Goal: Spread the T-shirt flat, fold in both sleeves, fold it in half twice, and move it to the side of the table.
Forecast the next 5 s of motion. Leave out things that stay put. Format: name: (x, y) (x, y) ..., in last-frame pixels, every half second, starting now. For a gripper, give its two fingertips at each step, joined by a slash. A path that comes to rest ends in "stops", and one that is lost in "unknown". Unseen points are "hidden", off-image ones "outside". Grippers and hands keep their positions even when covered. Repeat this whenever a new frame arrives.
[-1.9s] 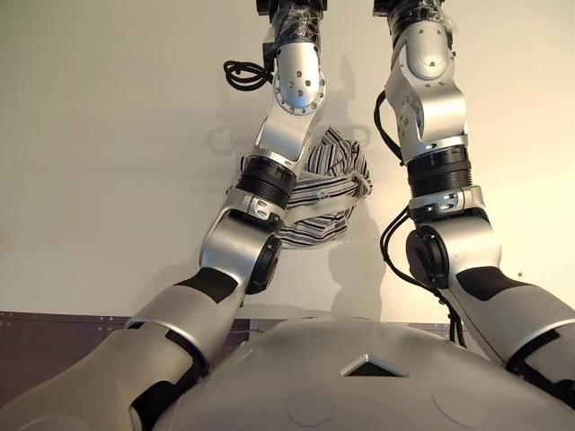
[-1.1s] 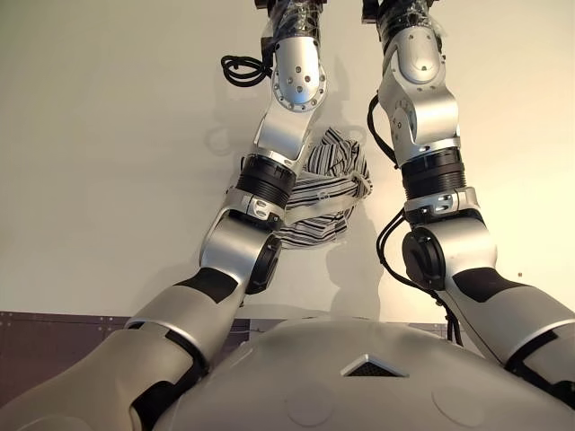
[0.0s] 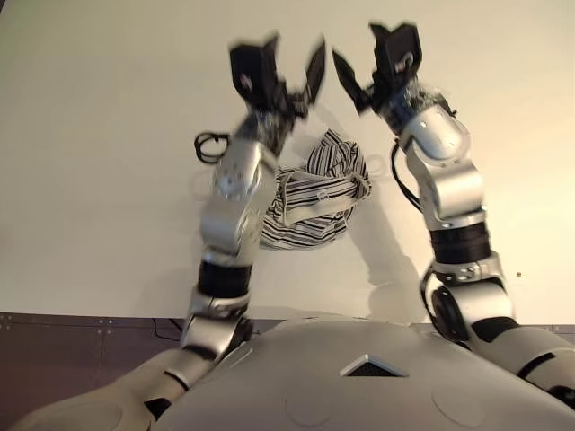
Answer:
striped T-shirt: (303, 195) (346, 165) (388, 135) (393, 133) (392, 137) (390, 139) (383, 149) (380, 161) (344, 155) (325, 160) (312, 152)
left gripper: (277, 32)/(323, 36) (284, 177)/(306, 201) (273, 182)/(295, 213) (294, 174)/(319, 198) (283, 164)/(312, 187) (291, 156)/(318, 177) (297, 167)/(321, 190) (289, 159)/(309, 184) (211, 139)/(236, 151) (193, 115)/(220, 128) (195, 76)/(231, 100)
right gripper: (370, 23)/(332, 48) (427, 91)/(411, 104) (424, 90)/(398, 110) (393, 112)/(375, 144) (375, 111)/(360, 145) (367, 130)/(357, 164) (359, 140)/(351, 176) (359, 163)/(356, 198) (390, 162)/(387, 204) (343, 189)/(347, 225) (356, 101)/(341, 129)

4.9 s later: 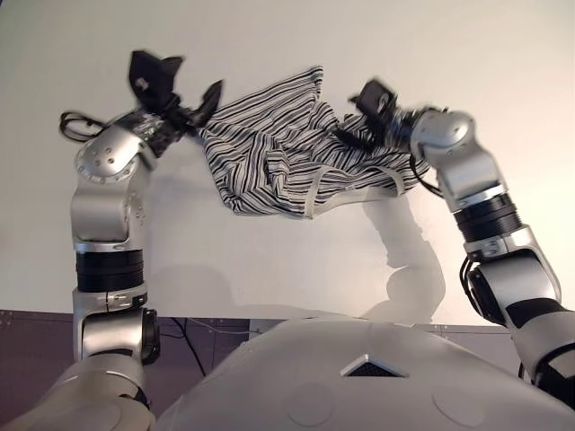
striped T-shirt: (309, 152) (330, 157) (341, 171) (344, 165) (320, 166) (291, 166) (278, 170) (274, 175) (277, 178) (291, 141) (292, 135)
left gripper: (183, 57)/(223, 80) (272, 196)/(283, 229) (271, 168)/(282, 195) (235, 147)/(249, 167) (227, 158)/(250, 178) (212, 176)/(242, 184) (198, 188)/(232, 199) (191, 169)/(228, 187) (205, 187)/(235, 211) (212, 155)/(241, 177) (210, 159)/(232, 182)
right gripper: (349, 100)/(333, 131) (395, 110)/(390, 115) (381, 119)/(370, 132) (385, 110)/(371, 124) (415, 154)/(403, 182) (435, 149)/(419, 182) (421, 162)/(407, 194) (379, 176)/(370, 213) (365, 197)/(348, 227) (402, 130)/(392, 142) (398, 131)/(393, 142)

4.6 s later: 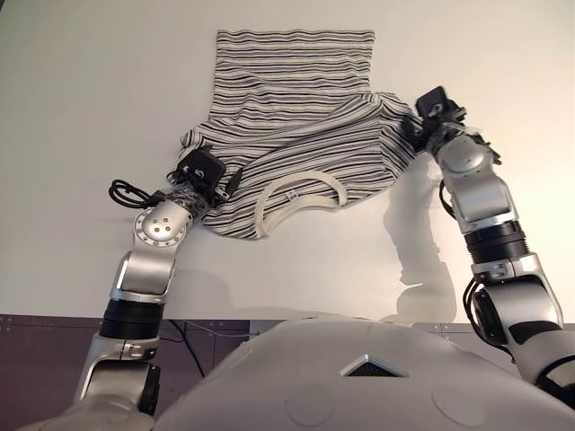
striped T-shirt: (295, 132) (291, 135) (288, 138) (286, 141) (287, 136) (296, 22) (302, 34) (309, 67) (317, 113) (325, 160) (327, 174)
left gripper: (212, 145)/(243, 167) (209, 162)/(229, 185) (207, 179)/(216, 204) (208, 193)/(208, 216) (207, 182)/(205, 188) outside outside outside outside (243, 173)/(261, 186) (236, 162)/(253, 176)
right gripper: (411, 111)/(403, 120) (395, 136)/(391, 148) (378, 160)/(378, 175) (365, 181)/(367, 195) (380, 150)/(381, 158) outside outside outside outside (419, 142)/(403, 162) (428, 146)/(413, 163)

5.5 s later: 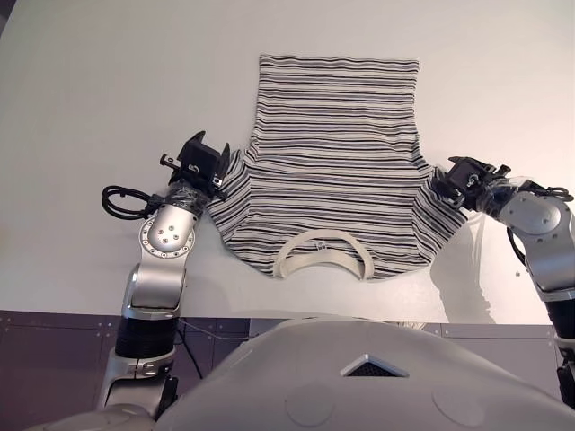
left gripper: (204, 130)/(228, 142) (202, 167)/(215, 187) (203, 191)/(208, 212) (206, 196)/(208, 209) (219, 198)/(220, 206) (248, 195)/(252, 205) (278, 193)/(283, 204) (261, 216)/(269, 235) (240, 151)/(254, 167) (233, 158)/(252, 169) (180, 127)/(206, 135)
right gripper: (448, 158)/(434, 171) (452, 123)/(429, 141) (452, 102)/(425, 122) (447, 102)/(420, 121) (445, 103)/(419, 121) (448, 105)/(423, 122) (451, 107)/(427, 123) (444, 98)/(420, 119) (460, 115)/(438, 136) (461, 196)/(462, 218) (458, 208)/(463, 223)

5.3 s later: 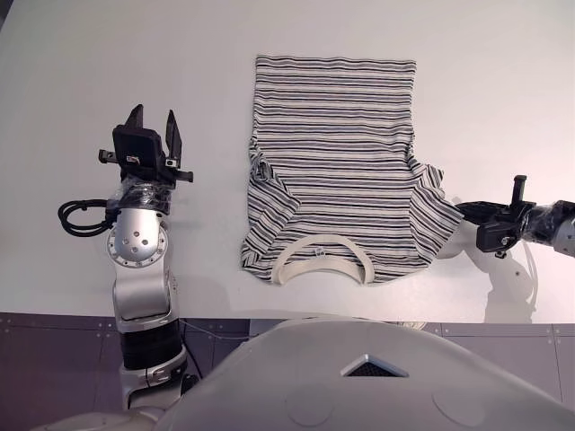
striped T-shirt: (340, 173) (340, 173) (340, 173) (339, 173) (335, 171) (332, 171) (332, 171) (332, 171) (331, 171) (326, 193) (320, 164)
left gripper: (141, 103)/(172, 109) (146, 113)/(175, 117) (153, 119)/(181, 124) (158, 123)/(185, 128) (160, 126)/(187, 131) (187, 156)/(207, 169) (244, 236)/(247, 265) (256, 244)/(255, 263) (265, 250)/(262, 259) (253, 263)/(253, 268) (235, 161)/(236, 166)
right gripper: (455, 206)/(459, 214) (455, 211)/(459, 226) (453, 216)/(458, 228) (443, 203)/(448, 210) (410, 199)/(415, 205) (389, 230)/(394, 241) (418, 252)/(423, 277) (413, 249)/(420, 266) (409, 247)/(416, 256) (417, 263)/(419, 269) (421, 159)/(419, 166)

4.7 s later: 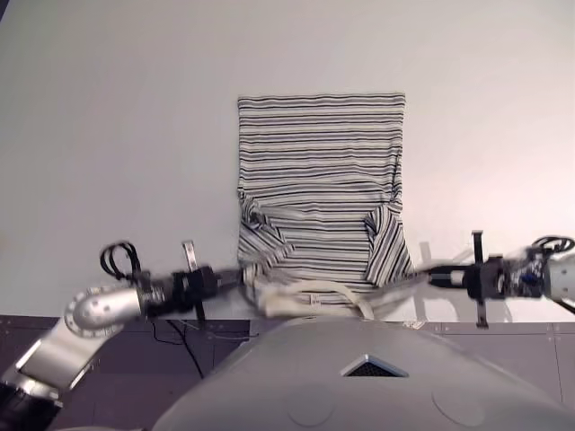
striped T-shirt: (323, 207) (319, 136) (327, 126) (328, 118) (329, 115) (363, 123) (316, 163) (307, 176) (297, 192) (296, 190) (297, 196)
left gripper: (246, 272)/(246, 277) (227, 87)/(229, 92) (238, 98)/(241, 103) (227, 84)/(236, 88) (205, 67)/(217, 69) (198, 83)/(210, 82) (202, 135)/(215, 134) (261, 197)/(274, 207) (255, 254)/(263, 267) (208, 214)/(218, 242) (227, 200)/(242, 226)
right gripper: (422, 273)/(423, 279) (420, 84)/(417, 90) (415, 79)/(412, 85) (414, 63)/(403, 63) (404, 46)/(388, 57) (435, 87)/(419, 110) (368, 183)/(372, 208) (377, 203)/(379, 232) (380, 216)/(379, 243) (365, 228)/(362, 253) (356, 212)/(354, 241)

